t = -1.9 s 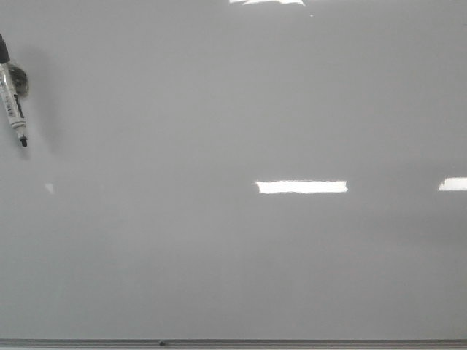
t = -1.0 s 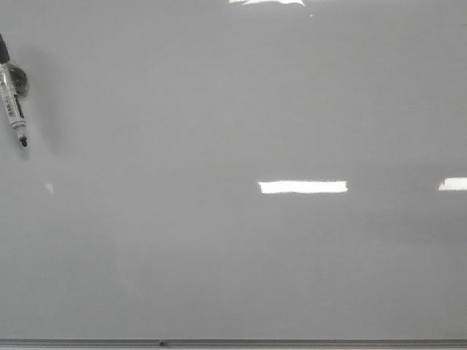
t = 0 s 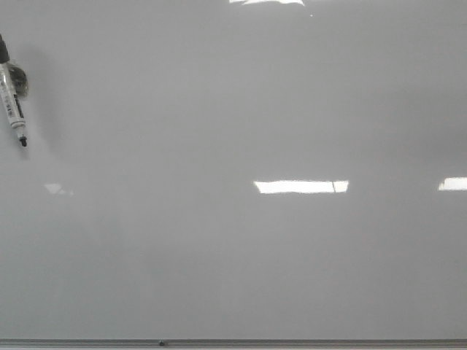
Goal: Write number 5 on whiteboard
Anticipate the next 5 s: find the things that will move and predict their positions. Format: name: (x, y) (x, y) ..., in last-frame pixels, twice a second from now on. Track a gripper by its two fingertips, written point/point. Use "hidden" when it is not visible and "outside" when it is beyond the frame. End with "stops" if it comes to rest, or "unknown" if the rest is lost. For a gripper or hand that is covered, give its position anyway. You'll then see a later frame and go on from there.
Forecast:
black-tipped marker with taped magnet: (11, 89) (11, 89) (11, 89) (11, 89) (10, 89) (13, 88) (10, 68) (70, 47) (148, 26) (187, 27) (197, 21)
left gripper: outside outside outside outside (22, 83)/(1, 29) (33, 104)/(41, 64) (19, 100)/(33, 46) (70, 85)/(81, 41) (138, 66)/(144, 40) (174, 74)/(178, 47) (179, 72)/(184, 45)
right gripper: outside outside outside outside outside outside outside outside outside (457, 42)/(428, 7) (314, 1)/(285, 0)

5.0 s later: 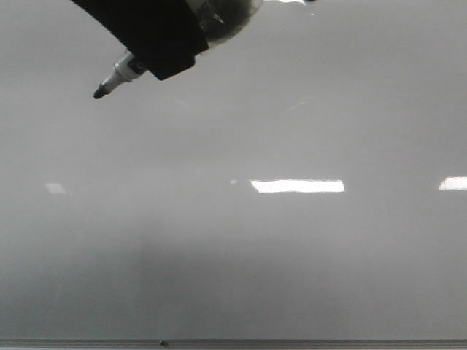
black-tipped marker with taped magnet: (197, 21) (199, 21) (202, 24) (370, 11) (410, 31) (401, 28) (363, 7) (345, 7) (324, 48) (314, 70) (313, 72)
left gripper: (179, 71)/(184, 45) (179, 68)/(184, 43) (171, 59)/(180, 34) outside outside outside outside outside outside outside outside
right gripper: (309, 0)/(281, 0) outside outside outside (444, 25)/(438, 7) (430, 18)/(425, 4) (393, 3)/(387, 1) (369, 2)/(364, 0) (349, 45)/(343, 34) (340, 67)/(334, 52) (340, 69)/(334, 54)

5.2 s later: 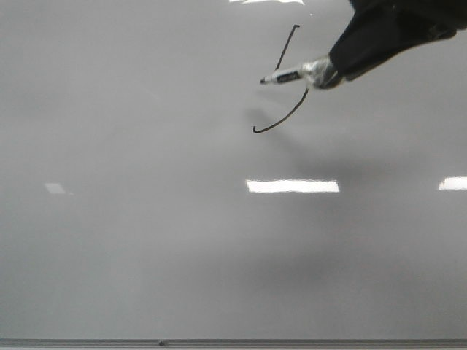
black-tipped marker with taped magnet: (313, 73) (342, 30) (346, 28) (358, 43) (368, 96) (380, 116) (378, 116) (358, 108) (343, 100) hidden hidden
left gripper: outside outside outside (3, 7)/(7, 0) (139, 93)/(158, 65) (282, 165)/(291, 121) (350, 178)/(343, 132) (324, 151)/(332, 114) (309, 140)/(321, 106) outside outside
right gripper: (340, 69)/(333, 54) (366, 33)/(362, 16) (369, 40)/(365, 24) (403, 41)/(397, 18) (429, 77)/(418, 53) (443, 92)/(430, 69) (441, 91)/(428, 67) (422, 84)/(413, 58) (407, 77)/(401, 51) outside outside

